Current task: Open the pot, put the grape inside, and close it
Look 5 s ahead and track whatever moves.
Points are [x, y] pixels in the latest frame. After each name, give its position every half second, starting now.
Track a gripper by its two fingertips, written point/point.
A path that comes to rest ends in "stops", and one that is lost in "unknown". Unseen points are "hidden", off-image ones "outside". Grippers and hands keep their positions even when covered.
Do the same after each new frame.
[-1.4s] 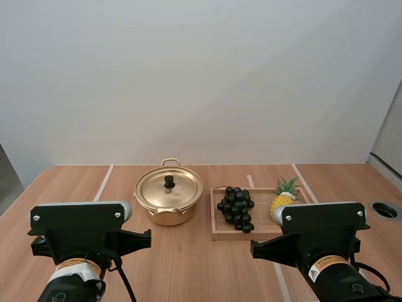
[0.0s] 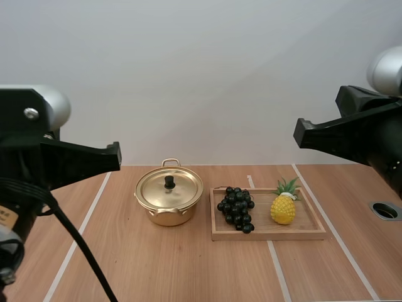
robot's left gripper: [48, 117]/[48, 117] [74, 113]/[74, 113] [113, 122]/[113, 122] [133, 117]/[143, 121] [124, 113]/[160, 125] [143, 142]/[170, 152] [163, 158]/[187, 169] [161, 160]/[184, 170] [158, 166]/[178, 178] [158, 171]/[178, 183] [165, 171]/[184, 185]
robot's right gripper: [343, 93]/[343, 93] [338, 86]/[338, 86] [305, 103]/[305, 103] [300, 107]/[306, 106] [286, 113]/[329, 99] [281, 112]/[324, 101] stops

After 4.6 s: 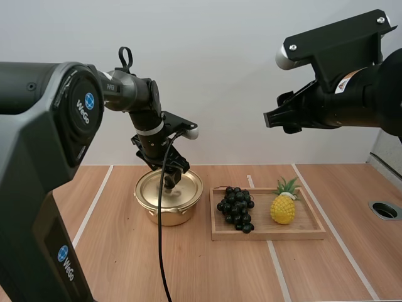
gold pot lid with black knob: [169, 187] [169, 187] [169, 187] [169, 188] [167, 178] [160, 120] [153, 52] hidden hidden hidden hidden
robot's left gripper: [158, 169]/[178, 181] [165, 171]/[184, 185] [164, 173]/[183, 186] [164, 177]/[183, 190] [168, 180]/[177, 185] [163, 119]/[172, 125] outside outside outside outside outside
robot's right gripper: [281, 112]/[324, 101] [281, 112]/[324, 101] [281, 112]/[323, 101] [281, 112]/[323, 101] [280, 112]/[323, 101] [280, 112]/[323, 101] [264, 124]/[304, 118] [236, 159]/[269, 159] [227, 173]/[256, 173] [222, 188]/[250, 186] [222, 188]/[248, 186]

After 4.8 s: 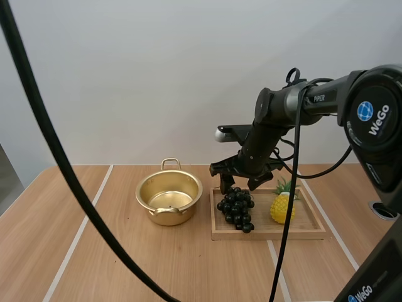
bunch of dark grapes: [236, 208] [236, 208] [234, 209] [234, 210] [235, 210] [235, 211] [235, 184] [232, 144] [198, 124] [171, 139] [170, 164]
robot's right gripper: [223, 190]/[250, 188] [222, 194]/[248, 192] [224, 202]/[249, 200] [223, 206]/[249, 204] [225, 207]/[245, 205] [228, 203]/[242, 202] [232, 172]/[243, 171] [235, 141]/[247, 138] [197, 103]/[209, 101] [163, 131]/[174, 128] [168, 159]/[177, 156]

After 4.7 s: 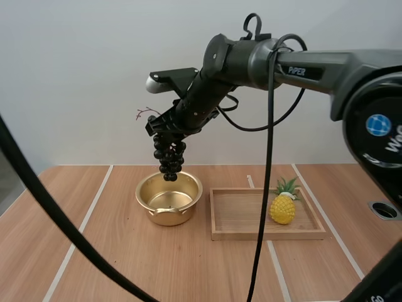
bunch of dark grapes: [168, 148] [171, 175] [170, 187] [168, 195] [168, 198] stops
robot's right gripper: [165, 142]/[175, 139] [169, 168]/[177, 165] [169, 185]/[177, 182] [168, 198]/[176, 194] [171, 201]/[178, 197] [171, 202]/[179, 197] [163, 206]/[184, 195] [159, 167]/[183, 156] [176, 91]/[207, 77] [244, 34]/[244, 34] outside

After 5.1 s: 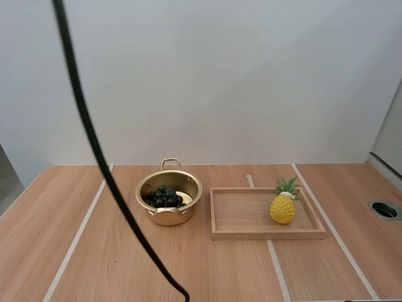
gold pot lid with black knob: hidden hidden [156, 106] [162, 143] [167, 174] [167, 181] [168, 184] [169, 186] stops
robot's left gripper: outside outside [155, 93]/[165, 99] [167, 140]/[174, 146] [169, 163]/[176, 168] [170, 172]/[177, 177] [172, 176]/[178, 181] [172, 177]/[178, 182] [172, 181]/[178, 185] [168, 181]/[182, 190] [163, 167]/[181, 180]

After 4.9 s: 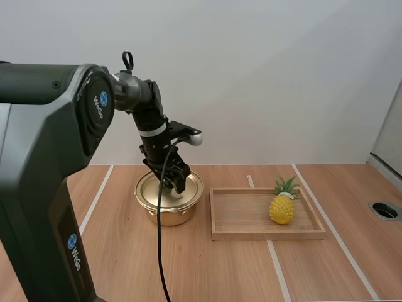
robot's left gripper: [165, 178]/[182, 190] [151, 75]/[176, 92] outside outside outside outside [90, 156]/[90, 156] [104, 172]/[104, 172] [114, 205]/[114, 205] [114, 215]/[114, 215] [114, 215]/[114, 215]
robot's right gripper: outside outside outside outside outside outside [344, 129]/[344, 129] [315, 193]/[315, 193] [303, 225]/[303, 225] stops

